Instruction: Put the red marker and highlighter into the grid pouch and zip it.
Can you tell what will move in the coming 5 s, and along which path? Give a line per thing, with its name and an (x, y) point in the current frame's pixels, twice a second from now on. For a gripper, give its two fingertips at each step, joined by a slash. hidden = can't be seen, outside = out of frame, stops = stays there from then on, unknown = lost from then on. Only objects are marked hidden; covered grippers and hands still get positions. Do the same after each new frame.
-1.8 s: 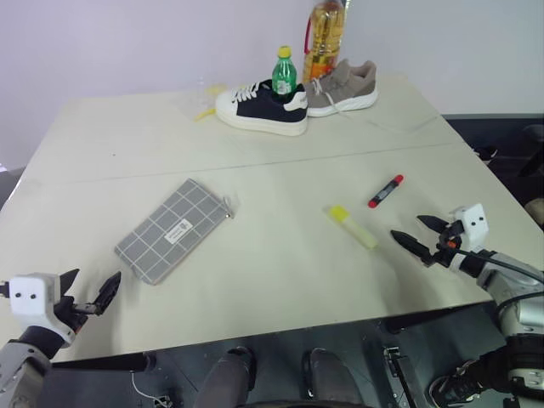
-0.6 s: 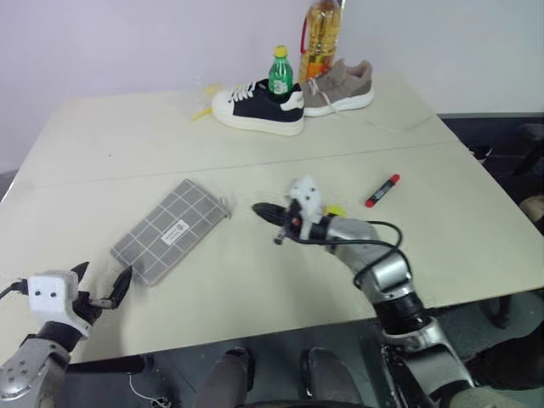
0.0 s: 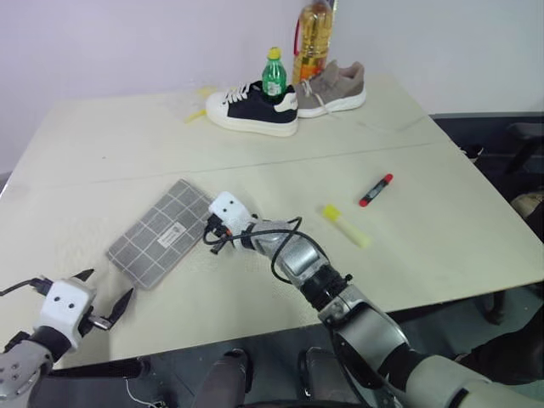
gray grid pouch: (168, 232) (168, 232) (171, 226) (181, 220) (199, 222) (207, 228) (207, 229) (219, 216) (240, 209) (247, 211) (263, 196)
left gripper: (94, 269)/(133, 288) (115, 252)/(143, 284) (144, 253)/(155, 272) (164, 253)/(165, 263) (180, 259)/(181, 265) (188, 254)/(197, 276) (198, 249)/(203, 268) (207, 236)/(209, 243) (219, 227)/(226, 231) (224, 231)/(232, 234) (252, 219)/(259, 222)
right gripper: (207, 221)/(212, 215) (208, 218)/(213, 212) (208, 219)/(213, 213) (208, 216)/(213, 210) (224, 213)/(229, 208) (231, 216)/(236, 210) (229, 219)/(234, 214) (248, 203)/(261, 190) (271, 198)/(288, 176) (281, 195)/(288, 186) (278, 202)/(281, 197)

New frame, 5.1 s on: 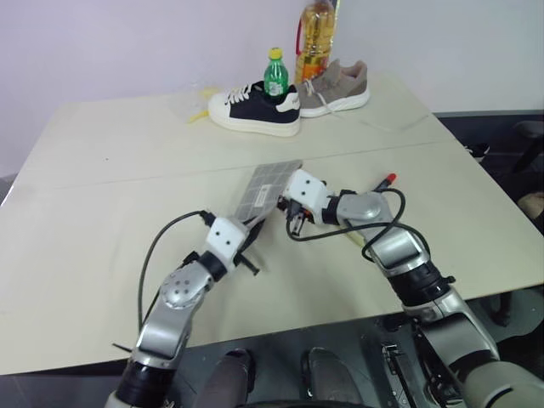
gray grid pouch: (267, 192) (288, 192) (284, 186) (258, 180) (259, 185) (270, 188) (280, 195) (289, 207) (295, 209) (287, 199) (278, 192)
yellow highlighter: (349, 226) (349, 226) (349, 226) (349, 226) (349, 227) (338, 198) (325, 195) (314, 212) (307, 212) (296, 199) (286, 191)
left gripper: (259, 216)/(265, 218) (268, 206)/(273, 209) (263, 196)/(268, 199) (235, 192)/(241, 196) (238, 200)/(244, 203) (247, 201)/(254, 204) (257, 208)/(265, 212) (269, 220)/(276, 224) (272, 220)/(278, 225) (264, 211)/(270, 215) (257, 205)/(263, 209)
right gripper: (276, 204)/(280, 199) (275, 212)/(278, 207) (272, 233)/(283, 212) (342, 232)/(357, 208) (351, 238)/(361, 227) (339, 209)/(349, 197) (328, 206)/(335, 193) (321, 218)/(322, 204) (330, 205)/(341, 178) (353, 194)/(368, 168) (369, 193)/(379, 181)

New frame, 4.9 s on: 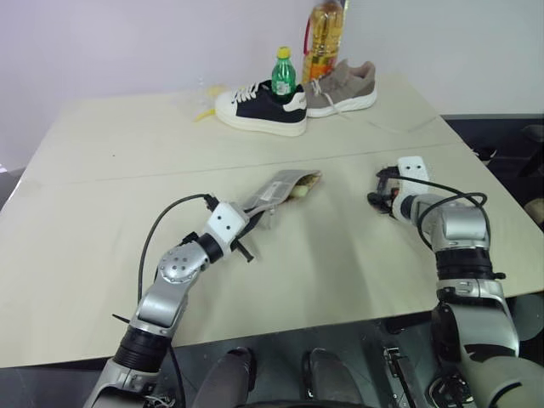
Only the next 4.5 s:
gray grid pouch: (280, 193) (273, 186) (275, 187) (277, 189) (281, 192) (292, 200) (297, 201) (289, 177) (288, 170) (291, 169)
yellow highlighter: (287, 192) (280, 185) (282, 186) (284, 187) (286, 189) hidden hidden (298, 169) stops
red and black marker: (385, 191) (368, 161) (353, 174) (338, 187) (324, 194) (306, 204) (298, 208) (285, 180) (285, 171) (284, 171)
left gripper: (258, 207)/(264, 210) (252, 200)/(258, 203) (254, 202)/(260, 205) (256, 204)/(262, 207) (259, 207)/(266, 210) (269, 213)/(276, 217) (276, 216)/(283, 221) (270, 188)/(276, 192) (269, 179)/(275, 182) (264, 180)/(270, 184)
right gripper: (368, 198)/(378, 184) (373, 174)/(380, 167) (360, 185)/(365, 176) (347, 195)/(351, 186) (334, 201)/(337, 192) (311, 207)/(315, 197) (300, 214)/(304, 183) (305, 208)/(318, 171) (292, 196)/(301, 177) (295, 177)/(299, 172)

